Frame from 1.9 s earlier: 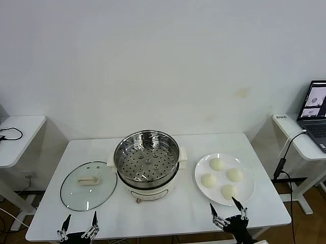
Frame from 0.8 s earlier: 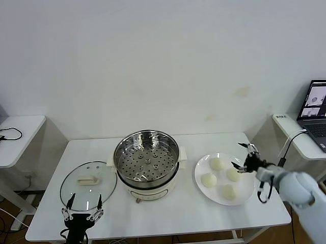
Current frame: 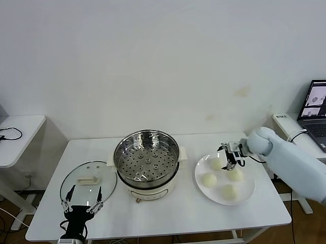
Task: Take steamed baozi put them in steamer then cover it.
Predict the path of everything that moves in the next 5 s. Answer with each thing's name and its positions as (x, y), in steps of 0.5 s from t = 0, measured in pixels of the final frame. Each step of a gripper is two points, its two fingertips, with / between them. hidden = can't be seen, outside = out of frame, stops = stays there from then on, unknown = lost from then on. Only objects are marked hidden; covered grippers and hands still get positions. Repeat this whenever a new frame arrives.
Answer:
white baozi: (218, 164) (218, 164) (218, 164) (218, 163) (219, 155) (208, 136) (176, 126) (148, 137) (146, 142) (145, 145) (145, 145)
robot's left gripper: (74, 187)/(99, 189) (72, 185)/(98, 187) (71, 185)/(97, 186) (71, 185)/(97, 187) (72, 185)/(97, 186) (73, 183)/(99, 185) (71, 184)/(96, 185) (67, 186)/(93, 187) (65, 187)/(91, 187) (66, 185)/(92, 186) (66, 184)/(93, 185)
robot's right gripper: (219, 152)/(223, 169) (220, 156)/(225, 172) (217, 158)/(221, 172) (218, 161)/(220, 170) (219, 151)/(222, 161) (206, 126)/(210, 137) (167, 122)/(172, 133) (142, 136)/(150, 144) (140, 142)/(149, 147) (139, 140)/(154, 147) (153, 126)/(166, 139)

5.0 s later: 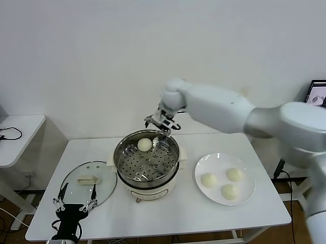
white baozi: (209, 180) (209, 180) (209, 180) (209, 180) (208, 180) (205, 175) (196, 157) (186, 138) (161, 139) (136, 151) (131, 157)
robot's left gripper: (66, 184)/(93, 185) (70, 180)/(97, 181) (72, 179)/(97, 181) (70, 178)/(95, 180) (69, 179)/(95, 181) (69, 179)/(95, 180) (70, 177)/(95, 179) (70, 176)/(96, 178) (66, 175)/(93, 176) stops
robot's right gripper: (153, 126)/(166, 139) (197, 136)/(206, 154) (215, 160)/(221, 178) (213, 168)/(218, 186) (207, 172)/(212, 188) (207, 173)/(210, 184) (208, 157)/(211, 168) (193, 128)/(196, 141) (154, 133)/(156, 146) (133, 147)/(134, 159) (130, 152)/(131, 164)

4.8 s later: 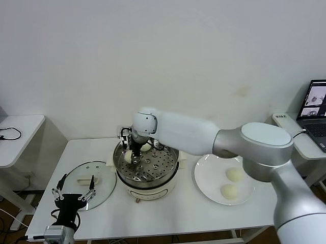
white baozi: (230, 192) (230, 192) (230, 192) (230, 192) (230, 192) (230, 192) (229, 191) (230, 187) (228, 166) (205, 161) (176, 163)
robot's right gripper: (131, 151)/(132, 163) (132, 148)/(134, 165) (158, 135)/(164, 153) (208, 153)/(216, 172) (230, 176)/(238, 195) (231, 181)/(238, 200) (228, 184)/(233, 198) (229, 182)/(233, 194) (228, 159)/(232, 171) (200, 128)/(204, 140) (157, 138)/(164, 151)

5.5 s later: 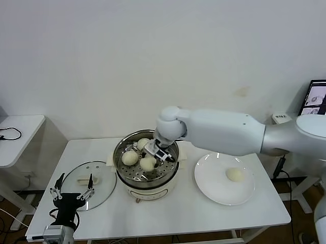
white baozi: (148, 164) (145, 169) stops
white baozi: (235, 174) (235, 174) (235, 174) (235, 174) (235, 174) (235, 174) (235, 174) (235, 173) (235, 169) (219, 154) (199, 134)
robot's right gripper: (144, 159)/(154, 168) (140, 166)/(152, 173) (138, 156)/(155, 167) (166, 137)/(178, 153) (212, 148)/(219, 167) (234, 165)/(240, 183) (234, 166)/(238, 183) (233, 167)/(237, 182) (234, 166)/(237, 178) (226, 146)/(229, 159) (199, 125)/(202, 138)

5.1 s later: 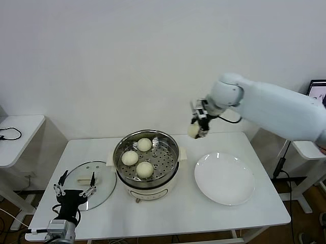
white baozi: (195, 131) (165, 141) (157, 151) (156, 154) stops
robot's left gripper: (67, 172)/(92, 173) (64, 172)/(91, 173) (64, 172)/(90, 173) (64, 172)/(90, 173) (64, 172)/(91, 174) (63, 175)/(89, 176) (56, 173)/(81, 179) (65, 177)/(75, 189) (74, 172)/(79, 184) (82, 167)/(86, 180) (83, 163)/(86, 175)
robot's right gripper: (190, 125)/(194, 138) (161, 136)/(163, 150) (158, 146)/(159, 159) (158, 140)/(159, 158) (166, 130)/(163, 148) (184, 116)/(171, 131) (234, 134)/(214, 140) (270, 162)/(248, 163) (283, 177)/(260, 175) (287, 184)/(263, 181) (284, 189)/(261, 186)

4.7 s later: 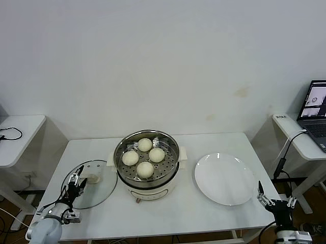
glass lid with cream handle: (89, 185) (89, 185) (89, 184) (86, 183) (75, 179) (61, 174) (84, 158) (111, 152) (128, 153) (141, 154) (147, 156)
robot's left gripper: (83, 166)/(86, 179) (84, 162)/(87, 175) (85, 163)/(88, 172) (86, 168)/(86, 169) (78, 165)/(79, 166) (57, 157)/(57, 158) (73, 139)/(74, 140) (108, 133)/(109, 135) (125, 132)/(126, 133) (141, 135)/(141, 136) (146, 137)/(146, 138)
robot's right gripper: (286, 186)/(263, 183) (282, 190)/(259, 187) (277, 193)/(255, 190) (274, 192)/(252, 190) (270, 189)/(247, 188) (265, 184)/(243, 185) (262, 187)/(240, 188) (252, 189)/(230, 191) (247, 191)/(226, 193) (247, 192)/(226, 195) (246, 193)/(224, 196)

